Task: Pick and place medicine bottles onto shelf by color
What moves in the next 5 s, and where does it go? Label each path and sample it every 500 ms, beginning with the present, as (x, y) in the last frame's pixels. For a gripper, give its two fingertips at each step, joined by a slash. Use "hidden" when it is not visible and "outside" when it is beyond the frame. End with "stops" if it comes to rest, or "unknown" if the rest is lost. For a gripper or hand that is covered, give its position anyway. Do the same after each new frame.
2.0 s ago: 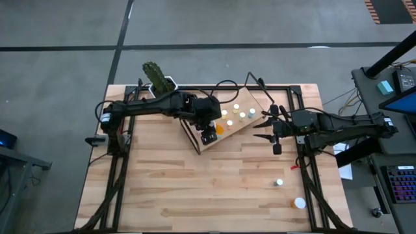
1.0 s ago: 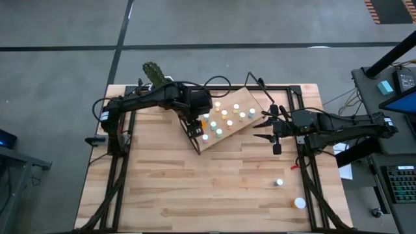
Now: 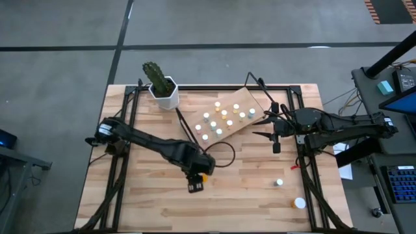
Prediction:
orange pill bottle with white cap: (203, 177) (192, 173) hidden hidden hidden hidden (186, 174) (186, 174) (186, 174) hidden hidden
robot's left gripper: (197, 170)/(198, 179) (178, 168)/(181, 176) (181, 168)/(184, 176) (182, 169)/(186, 177) (184, 168)/(188, 179) (187, 163)/(188, 177) (189, 166)/(188, 181) (177, 144)/(179, 160) (176, 139)/(179, 155) stops
robot's right gripper: (252, 132)/(252, 126) (252, 133)/(252, 127) (252, 133)/(252, 127) (252, 133)/(252, 127) (252, 133)/(252, 127) (249, 135)/(248, 129) (228, 149)/(227, 142) (210, 159)/(209, 153) (202, 168)/(200, 162) (192, 178)/(189, 167) (192, 176)/(188, 166)

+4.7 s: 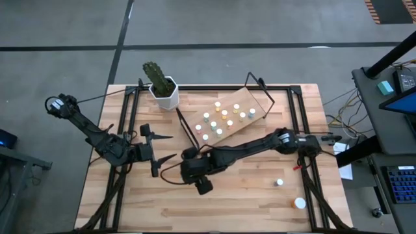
orange pill bottle with white cap: hidden hidden hidden hidden (187, 168) (187, 168) (187, 168) (187, 168) (191, 171) (195, 173) (198, 175)
robot's left gripper: (173, 138)/(177, 153) (173, 138)/(177, 153) (174, 138)/(177, 153) (174, 138)/(177, 153) (177, 141)/(179, 157) (184, 176)/(182, 190) (179, 171)/(175, 183) (187, 161)/(182, 172) (189, 165)/(186, 173) (197, 168)/(196, 174) (202, 171)/(202, 178)
robot's right gripper: (191, 178)/(187, 167) (188, 177)/(184, 166) (186, 177)/(184, 166) (187, 174)/(185, 164) (205, 176)/(202, 165) (220, 174)/(217, 163) (225, 171)/(222, 160) (226, 172)/(223, 161) (226, 172)/(223, 161) (217, 172)/(216, 161) (208, 177)/(207, 163)

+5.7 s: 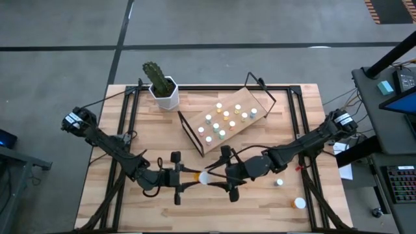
orange pill bottle with white cap: (202, 177) (203, 177) (203, 176) (206, 174) (209, 172) (220, 127) (227, 99) hidden hidden hidden hidden
robot's left gripper: (201, 173)/(201, 180) (201, 170)/(202, 177) (201, 170)/(202, 177) (201, 169)/(202, 177) (199, 160)/(201, 175) (189, 146)/(192, 161) (185, 134)/(190, 148) (178, 121)/(184, 135) (165, 114)/(172, 127) stops
robot's right gripper: (208, 183)/(206, 169) (203, 183)/(201, 169) (201, 178)/(199, 168) (201, 178)/(200, 169) (204, 175)/(203, 166) (210, 134)/(212, 126) (235, 92)/(239, 87) (241, 90)/(247, 87) (233, 87)/(240, 85) (233, 91)/(239, 89) (233, 94)/(239, 93)

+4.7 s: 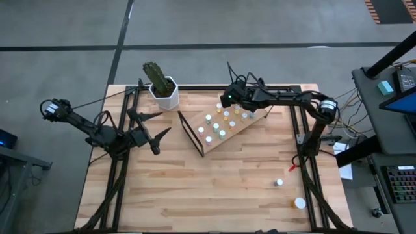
orange pill bottle with white cap: hidden hidden hidden hidden hidden hidden (238, 96) (239, 97) (242, 98) (246, 98) (248, 98)
robot's right gripper: (232, 93)/(238, 91) (234, 95)/(240, 93) (234, 96)/(241, 93) (233, 97)/(241, 94) (232, 97)/(242, 93) (233, 101)/(235, 98) (236, 91)/(236, 91) (236, 95)/(236, 95) (242, 98)/(242, 98) (247, 96)/(247, 96) (246, 93)/(246, 93)

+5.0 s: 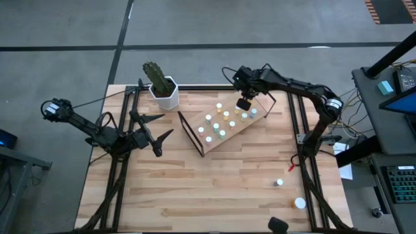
robot's left gripper: (166, 115)/(173, 128) (173, 124)/(178, 139) (187, 136)/(191, 151) (188, 134)/(193, 149) (188, 130)/(194, 145) stops
robot's right gripper: (246, 93)/(246, 93) (232, 104)/(232, 104) (221, 128)/(221, 128) (223, 132)/(223, 132) (223, 132)/(223, 132) (223, 132)/(223, 132) (236, 152)/(236, 152) (290, 174)/(290, 174) (284, 184)/(287, 181) (277, 187)/(284, 180) (279, 185)/(281, 183)

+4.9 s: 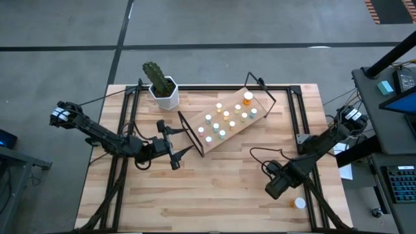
robot's left gripper: (189, 130)/(194, 144) (189, 130)/(194, 144) (189, 130)/(194, 144) (180, 120)/(188, 134) (175, 116)/(183, 129) stops
robot's right gripper: (279, 185)/(282, 182) (262, 179)/(264, 176) (231, 134)/(231, 129) (210, 109)/(210, 104) (215, 107)/(214, 103) (234, 93)/(236, 89) (249, 101)/(251, 97) (247, 104)/(249, 101) stops

